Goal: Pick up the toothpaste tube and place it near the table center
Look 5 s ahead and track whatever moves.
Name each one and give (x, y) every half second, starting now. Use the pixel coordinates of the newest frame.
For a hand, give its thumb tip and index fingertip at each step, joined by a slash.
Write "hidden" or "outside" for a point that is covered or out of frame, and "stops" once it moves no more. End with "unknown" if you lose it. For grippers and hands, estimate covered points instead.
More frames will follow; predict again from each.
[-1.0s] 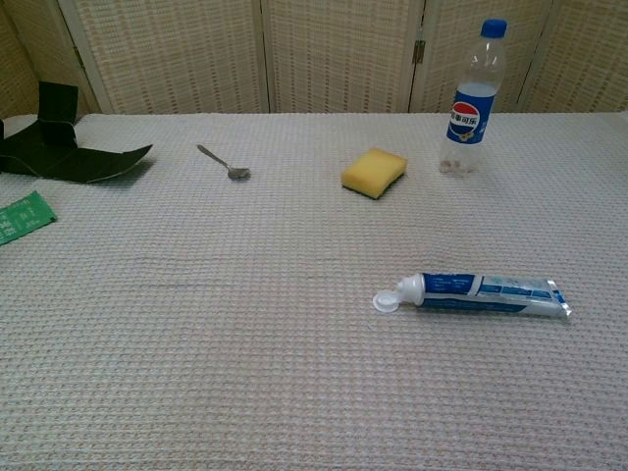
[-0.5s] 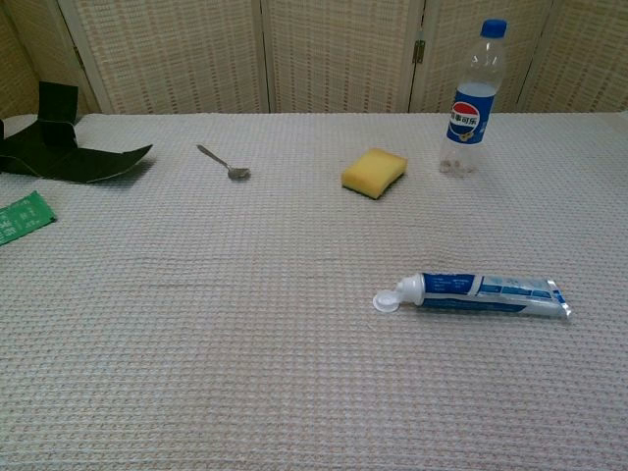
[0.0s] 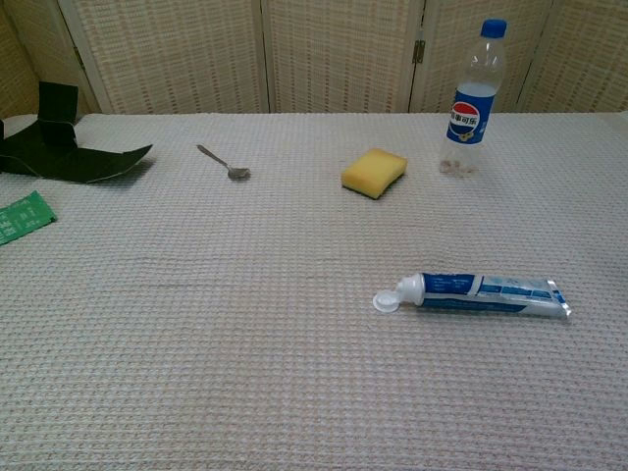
blue and white toothpaste tube: (479, 294) (479, 294) (479, 294) (477, 293) (471, 286) (429, 264) (346, 233) (296, 225) (274, 231) (247, 241) (238, 252)
left robot hand: outside outside outside outside outside outside (18, 204)/(67, 67) (77, 213)/(131, 71) (108, 221)/(163, 72) (123, 225)/(178, 70) (126, 226)/(185, 67)
right robot hand: outside (541, 296)/(476, 199) (489, 312)/(439, 245) (474, 312)/(443, 269) (461, 301)/(438, 262) (419, 278)/(401, 237) (342, 253)/(325, 194) (295, 247)/(284, 181) (272, 251)/(259, 190) (242, 259)/(227, 202) (233, 271)/(217, 216)

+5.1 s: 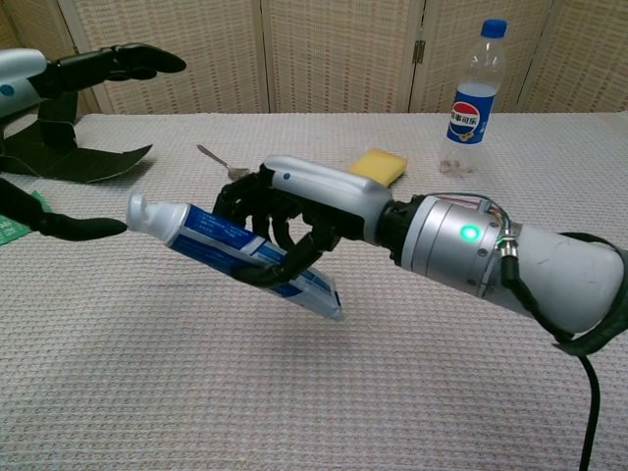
blue and white toothpaste tube: (237, 254) (254, 240) (185, 217) (159, 203) (160, 207) (165, 214) (184, 221) (255, 245) (301, 267) (302, 277) (302, 277)
left robot hand: (127, 227)/(185, 66) (103, 167)/(146, 4) (88, 0)/(186, 1) (135, 12)/(224, 32) (164, 53)/(238, 52) (183, 94)/(244, 71) (169, 91)/(228, 69) (93, 51)/(161, 46) (62, 66)/(124, 56) (44, 73)/(97, 60) outside
right robot hand: (232, 274)/(216, 219) (246, 259)/(234, 206) (179, 238)/(175, 182) (148, 224)/(149, 169) (145, 225)/(150, 172) (149, 230)/(154, 177) (168, 235)/(170, 185) (243, 259)/(232, 217) (305, 239)/(276, 211) (425, 159)/(372, 137) outside

